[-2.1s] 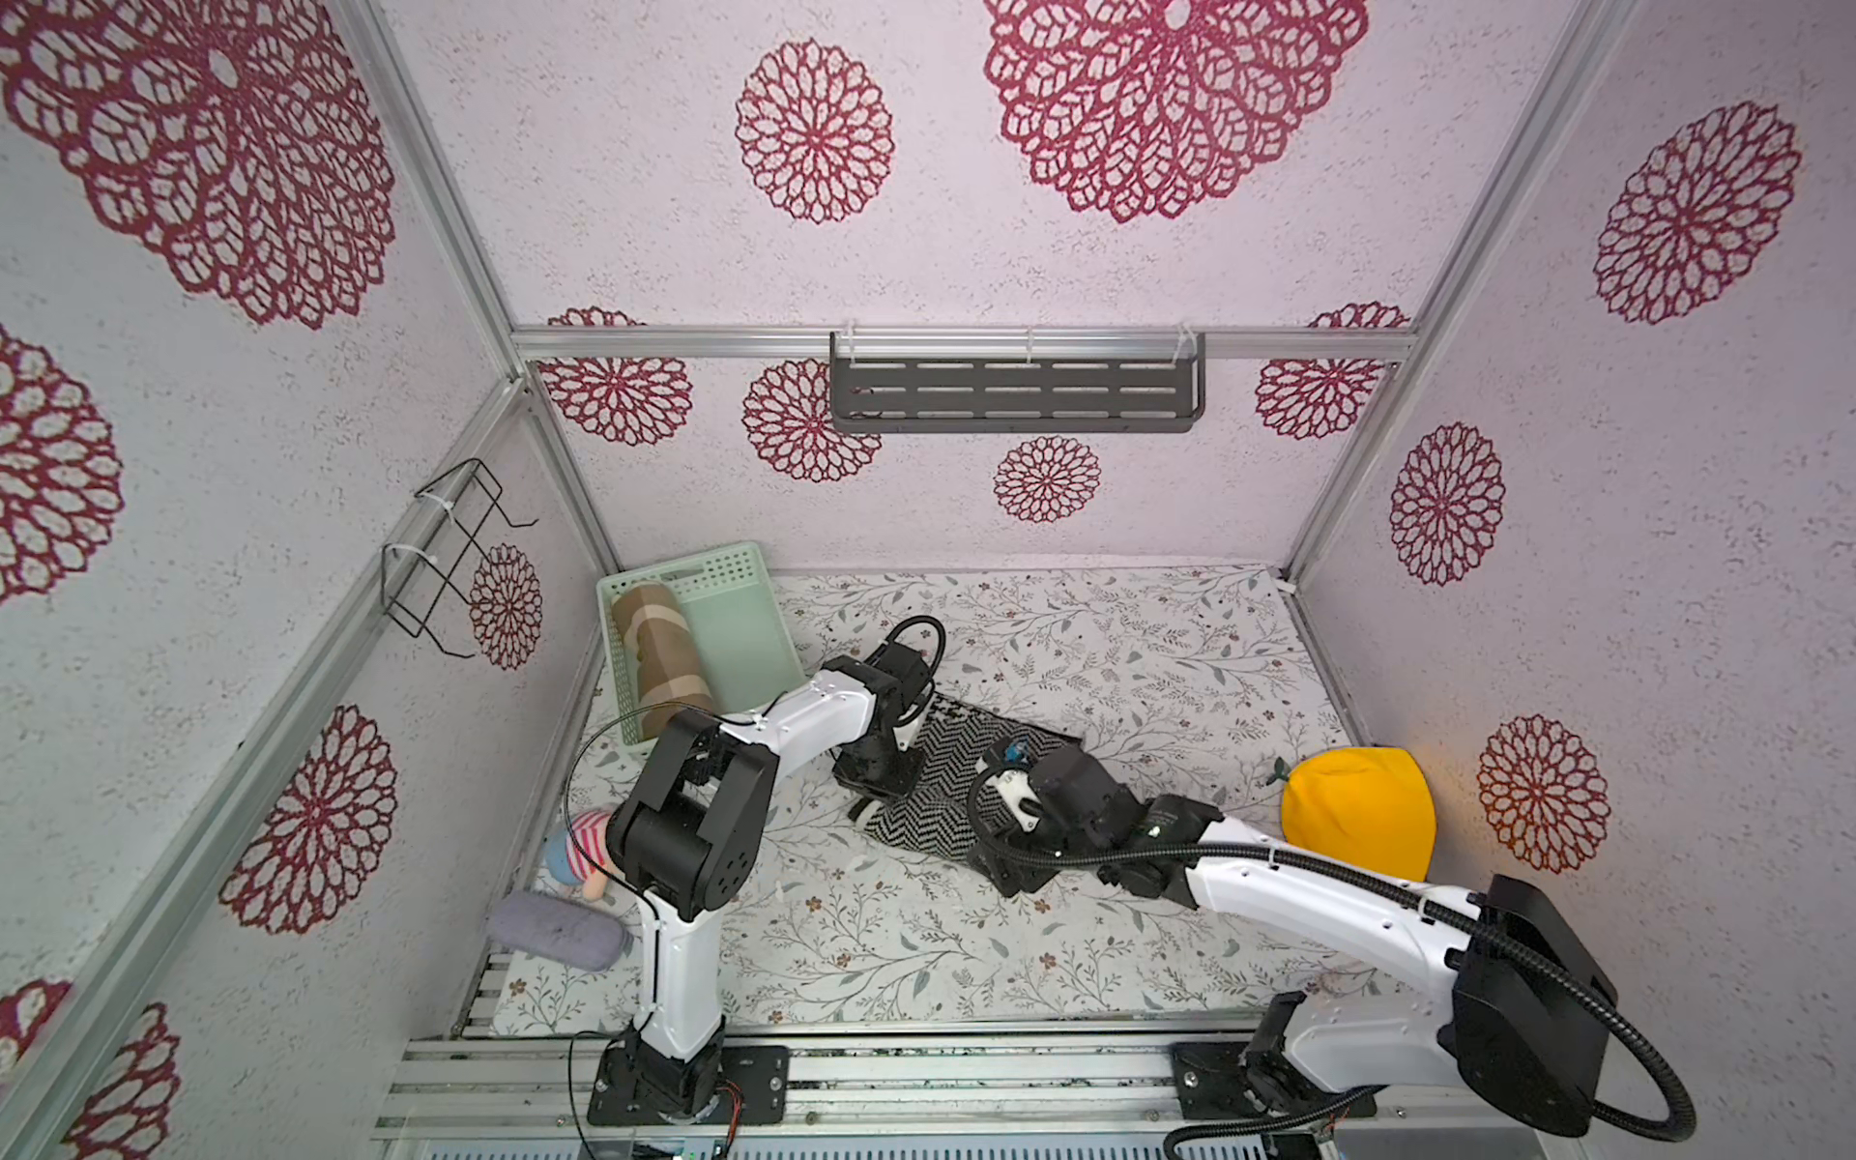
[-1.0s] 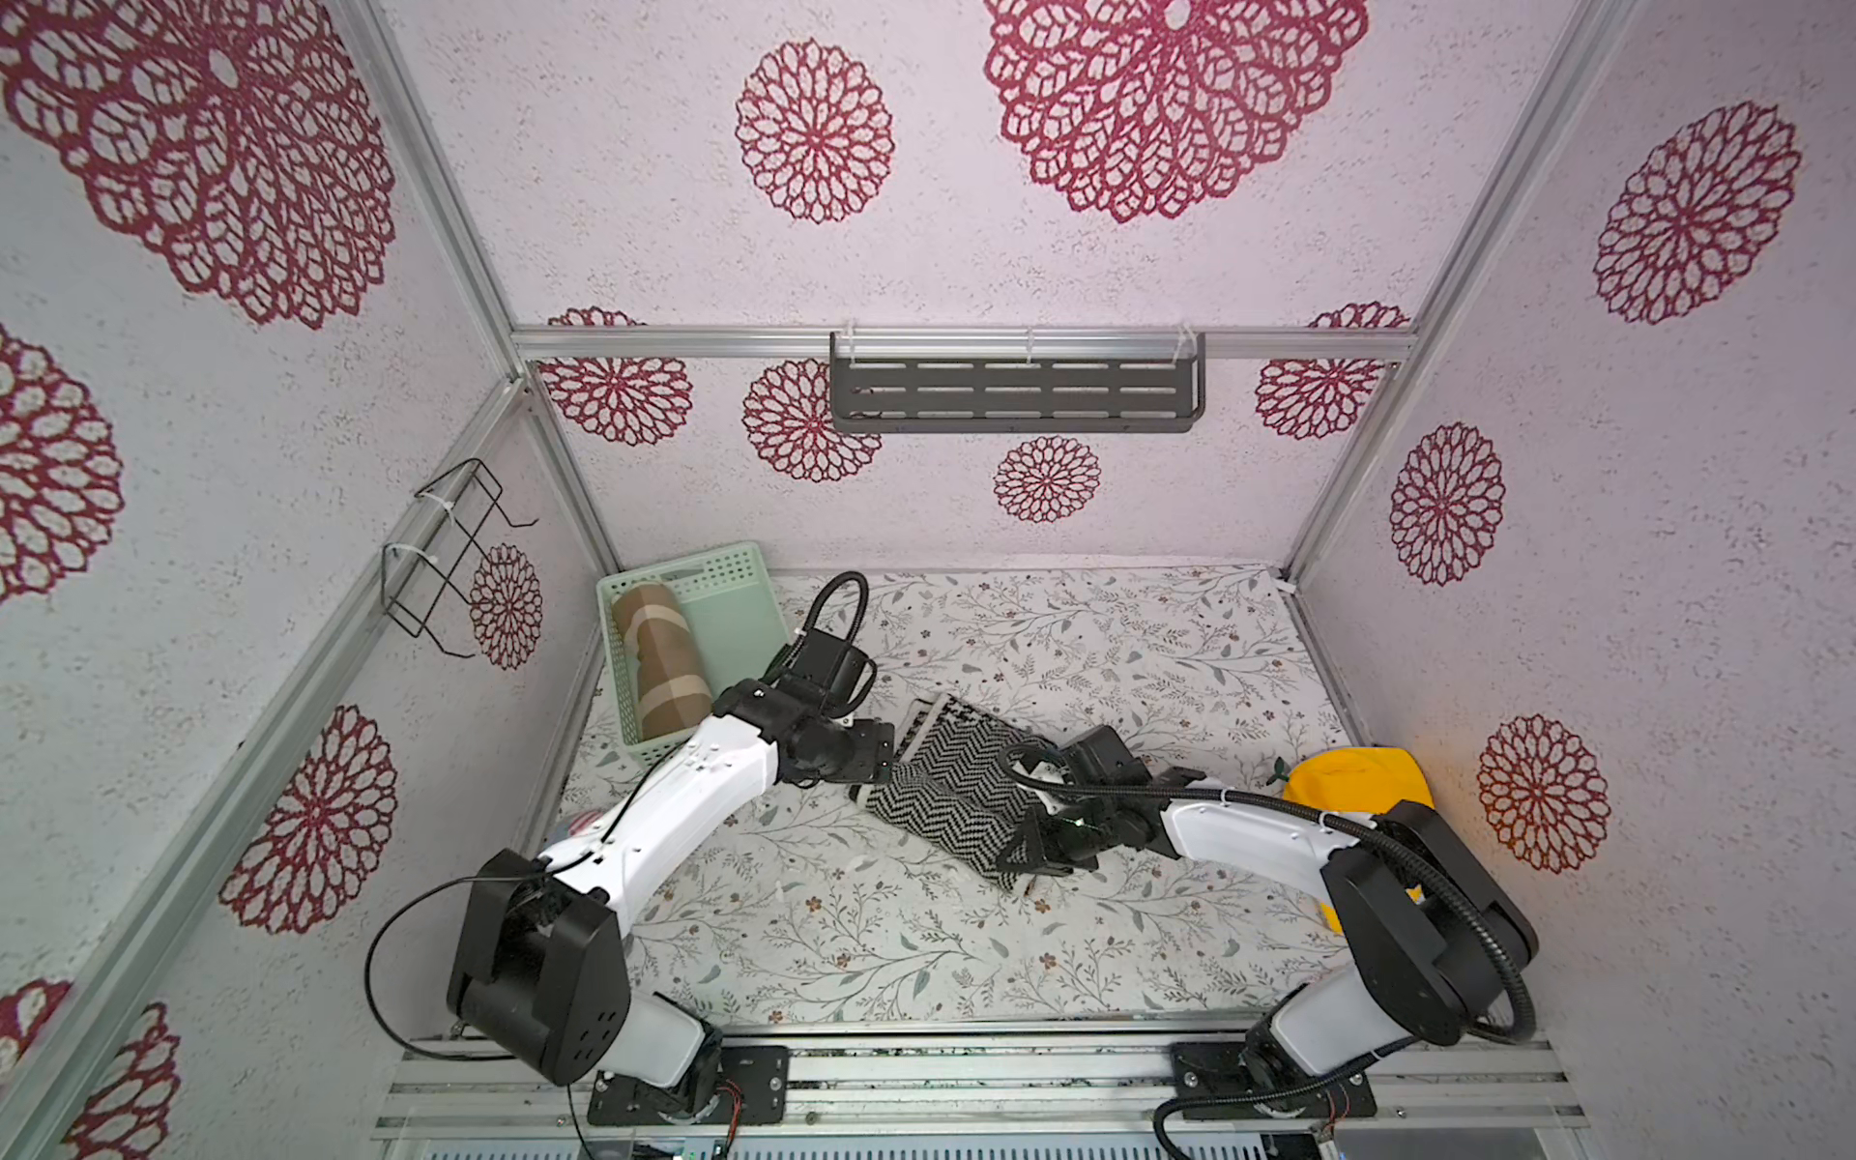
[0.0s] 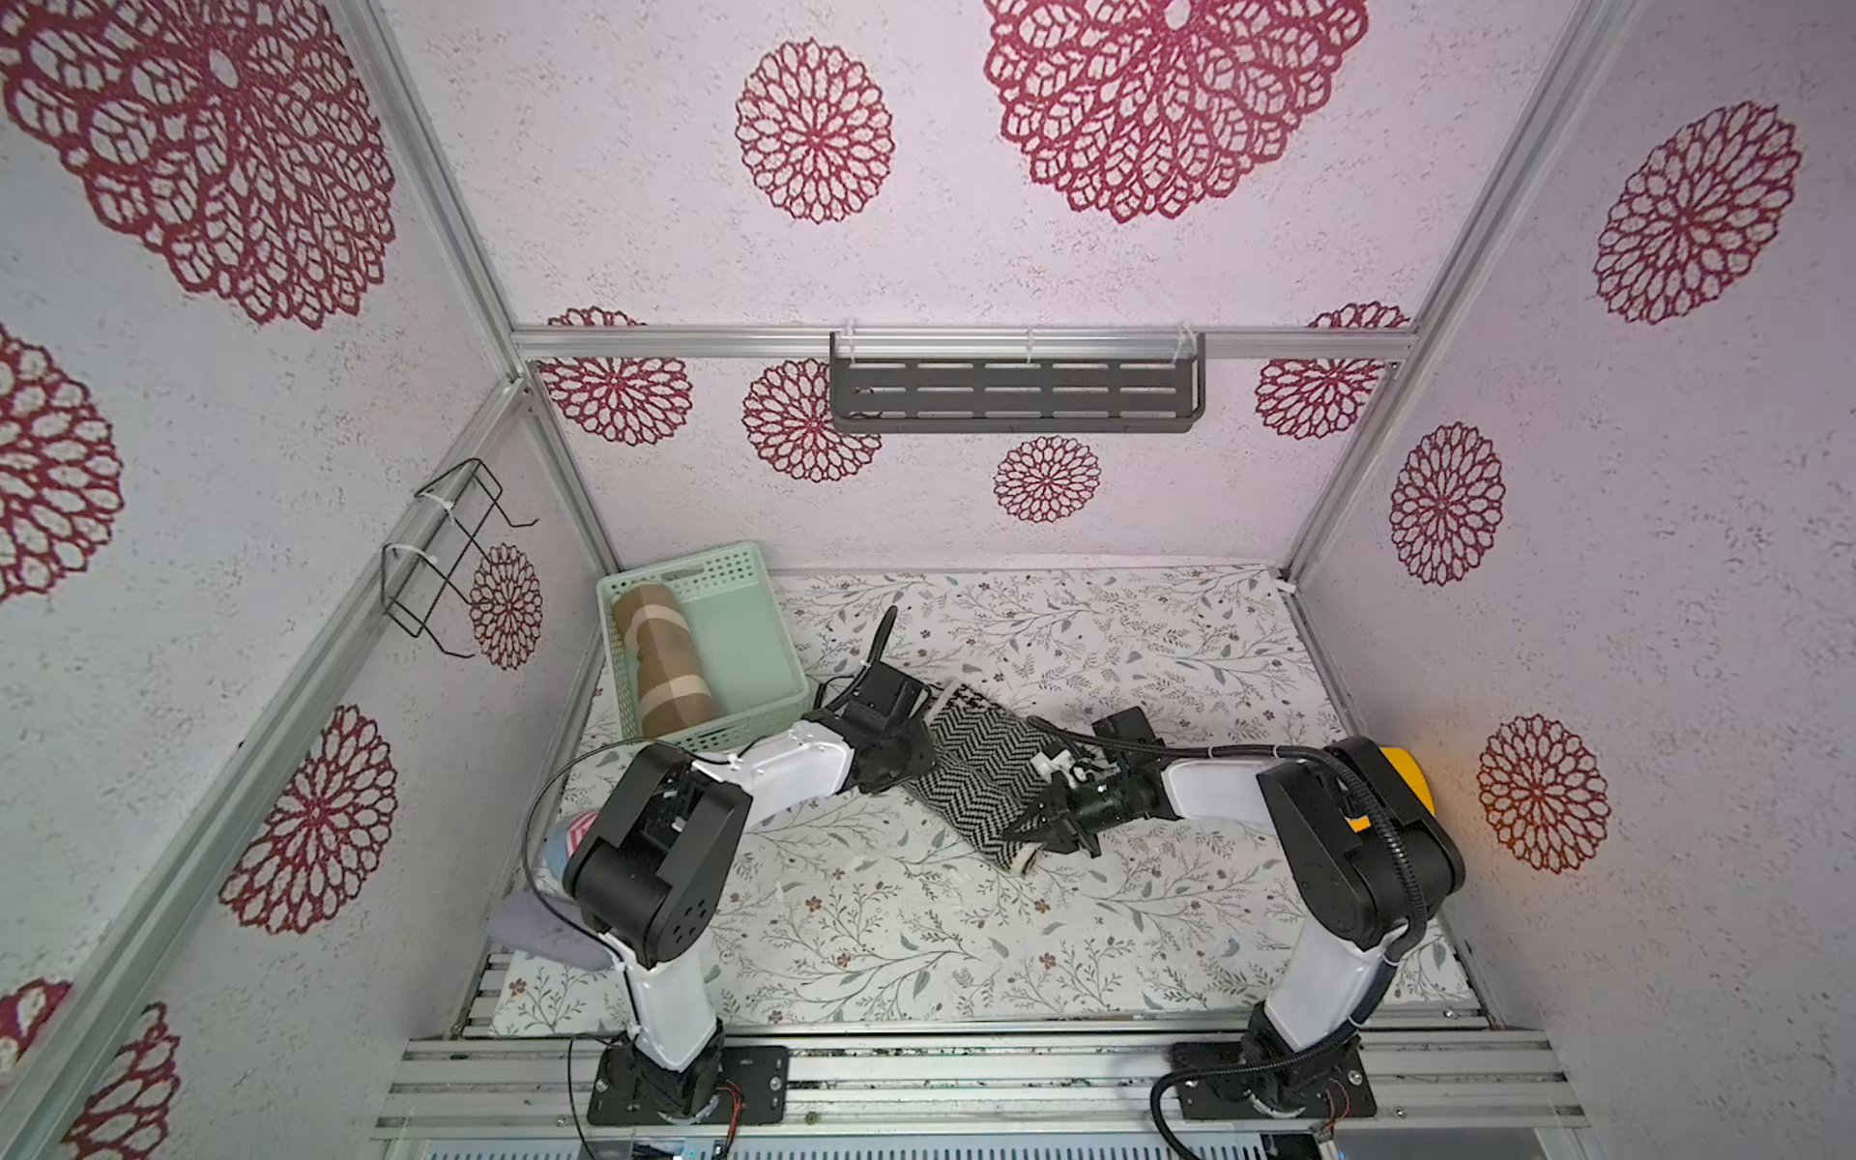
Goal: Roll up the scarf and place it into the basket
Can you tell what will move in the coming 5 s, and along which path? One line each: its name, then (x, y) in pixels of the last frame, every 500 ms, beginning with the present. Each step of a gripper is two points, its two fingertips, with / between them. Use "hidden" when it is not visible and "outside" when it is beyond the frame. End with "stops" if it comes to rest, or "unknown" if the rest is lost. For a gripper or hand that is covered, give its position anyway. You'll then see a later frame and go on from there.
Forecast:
robot's left gripper: (898, 767)/(930, 754) (910, 755)/(916, 752) (907, 758)/(913, 756) (900, 760)/(919, 754) (868, 749)/(912, 733) (889, 763)/(923, 754) (948, 735)/(966, 731) (961, 737)/(970, 734) (963, 738)/(974, 735) (966, 737)/(980, 733) (936, 719)/(980, 704)
robot's right gripper: (1005, 836)/(1008, 839) (1022, 793)/(1058, 804) (971, 848)/(1018, 804) (984, 849)/(1024, 804) (998, 834)/(1002, 831) (985, 848)/(989, 848) (1005, 838)/(1008, 842) (1023, 813)/(1053, 827) (1003, 821)/(1053, 797) (999, 856)/(1046, 814) (1020, 834)/(1025, 832)

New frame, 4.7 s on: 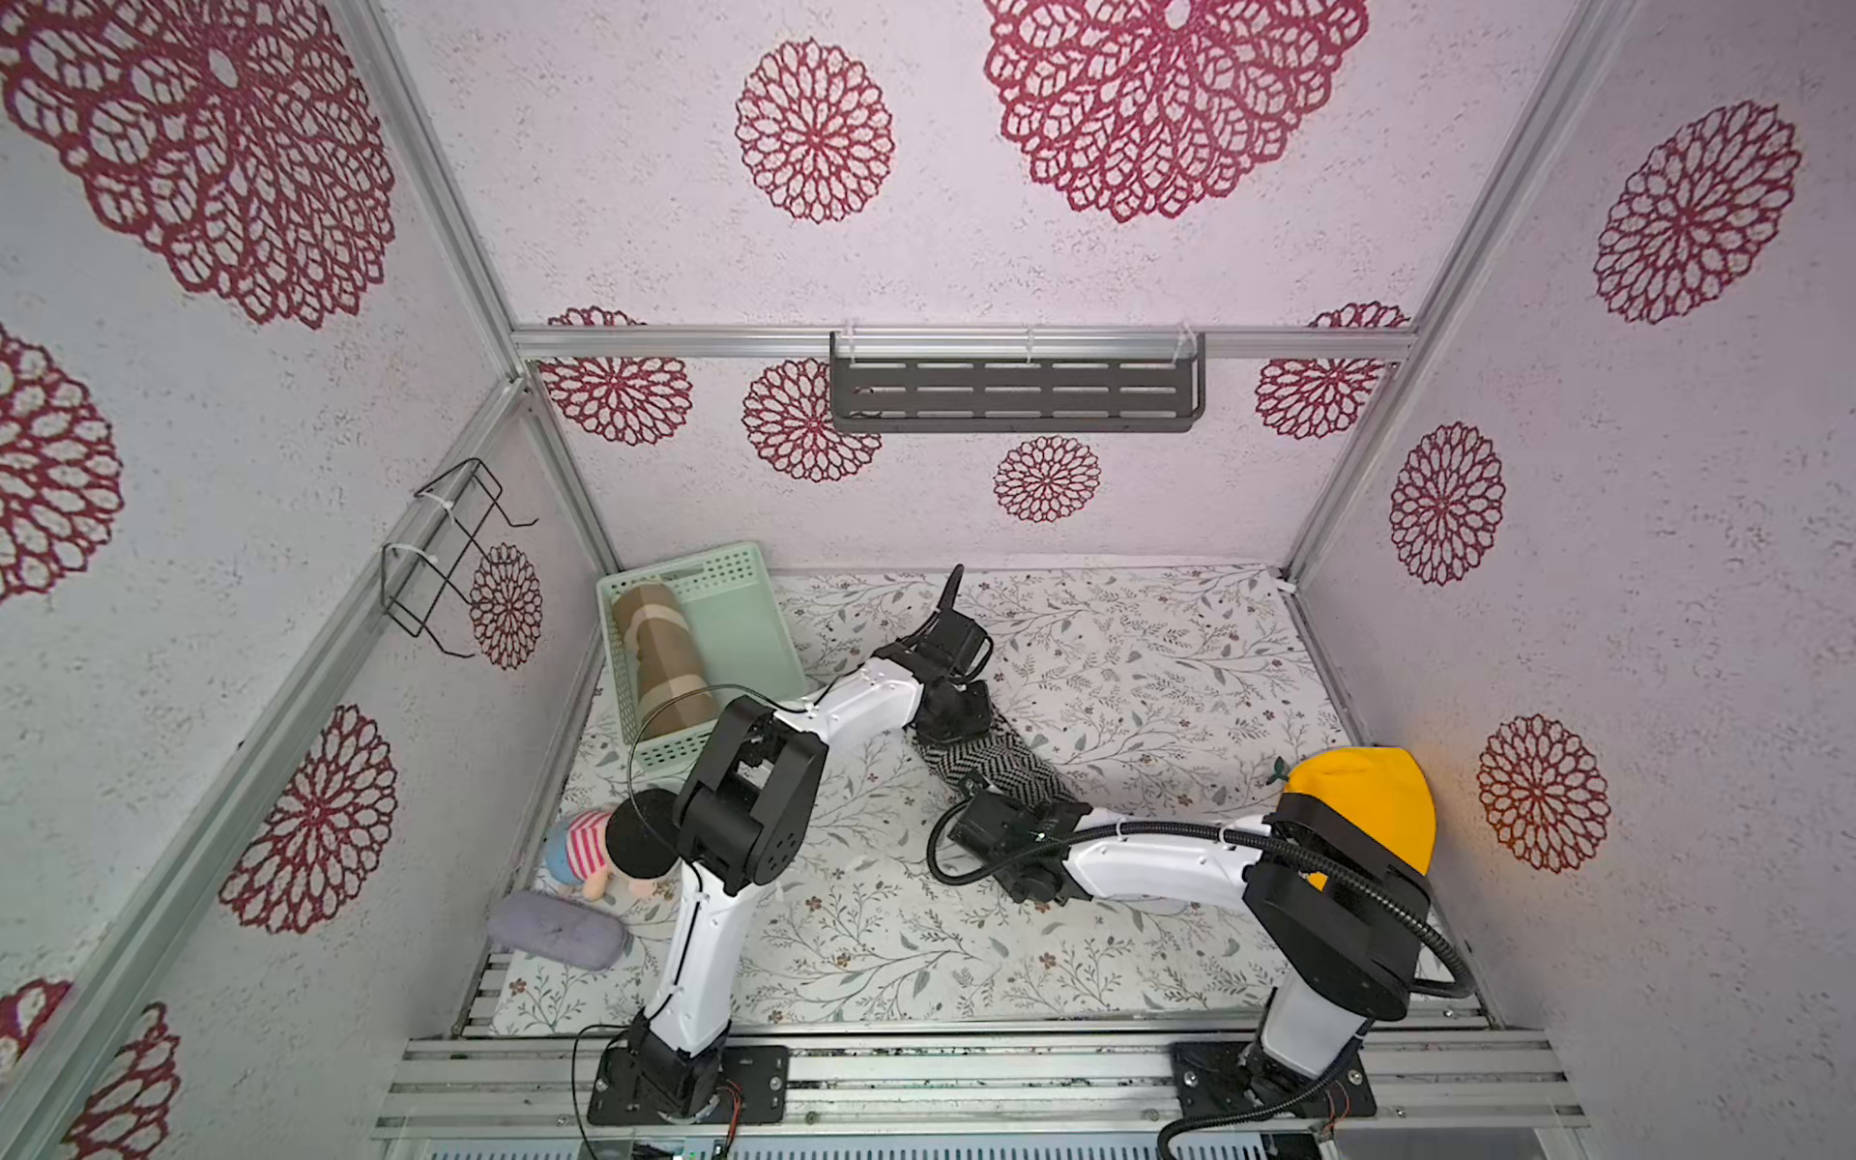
black-and-white chevron scarf: (1003, 774) (983, 757) (974, 771) (987, 780) (992, 776) (972, 749) (914, 684) (834, 621) (780, 611) (767, 622) (754, 633)
robot's left gripper: (965, 735)/(987, 729) (900, 694)/(956, 674) (891, 756)/(950, 732) (941, 756)/(996, 735) (966, 753)/(996, 741) (969, 740)/(977, 737) (919, 664)/(928, 662) (817, 587)/(826, 583) (773, 591)/(780, 586) (752, 615)/(757, 610) (751, 630)/(756, 625)
robot's right gripper: (1013, 857)/(1048, 826) (1001, 835)/(1008, 833) (978, 841)/(983, 843) (992, 838)/(996, 841) (996, 832)/(1000, 836) (1003, 815)/(1033, 832) (1058, 752)/(1113, 764) (1099, 749)/(1167, 761) (1091, 733)/(1161, 746) (1081, 723)/(1150, 738) (1078, 721)/(1147, 735)

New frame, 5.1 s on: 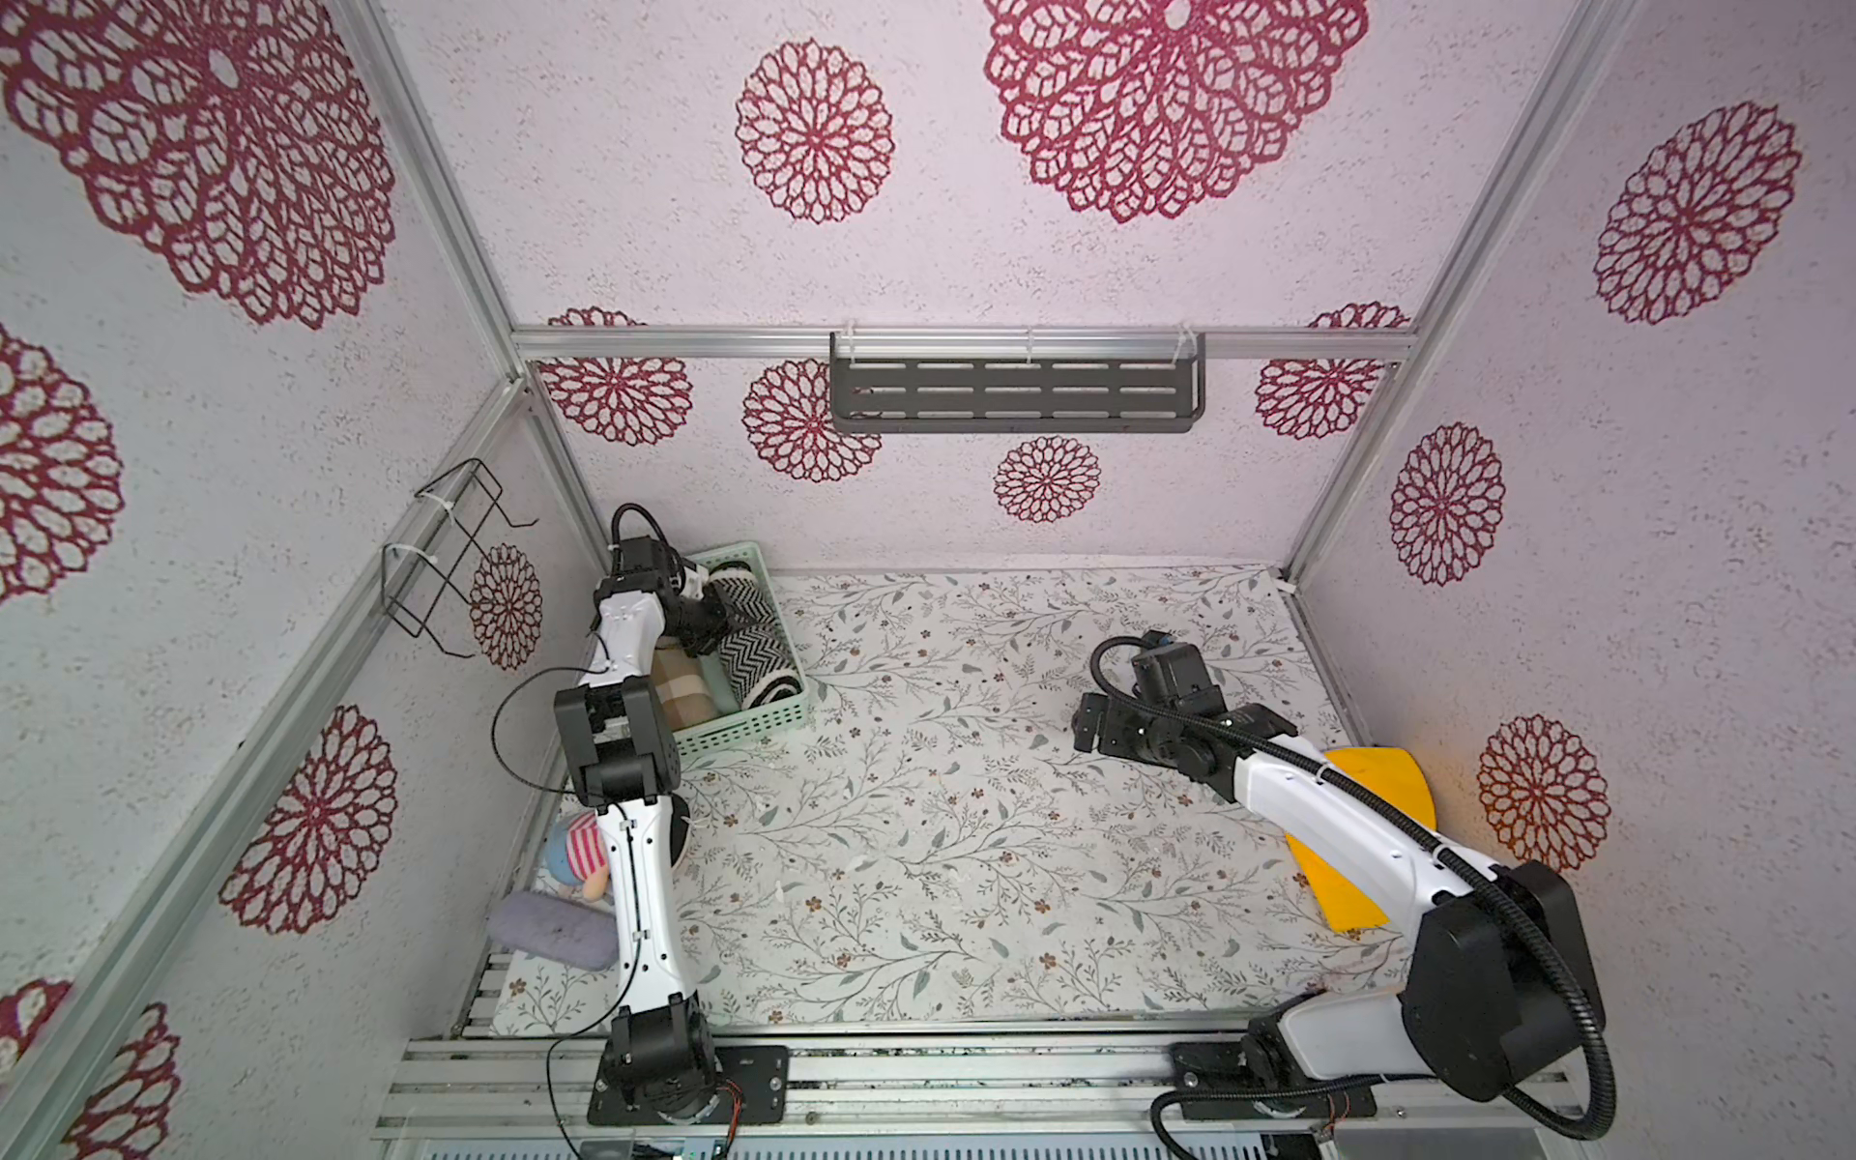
robot's left gripper: (753, 628)/(758, 623) (743, 631)/(772, 592) (720, 626)/(758, 585) (720, 634)/(765, 595) (709, 625)/(770, 590) (692, 707)/(765, 675) (684, 717)/(762, 690) (671, 699)/(748, 671) (639, 747)/(716, 718) (637, 756)/(712, 733) (616, 710)/(688, 686)
robot's right gripper: (1076, 721)/(1145, 734) (1070, 724)/(1140, 736) (1071, 717)/(1141, 729) (1077, 711)/(1148, 723) (1106, 704)/(1181, 718) (1172, 715)/(1252, 737) (1201, 745)/(1283, 767) (1212, 750)/(1295, 766) stops

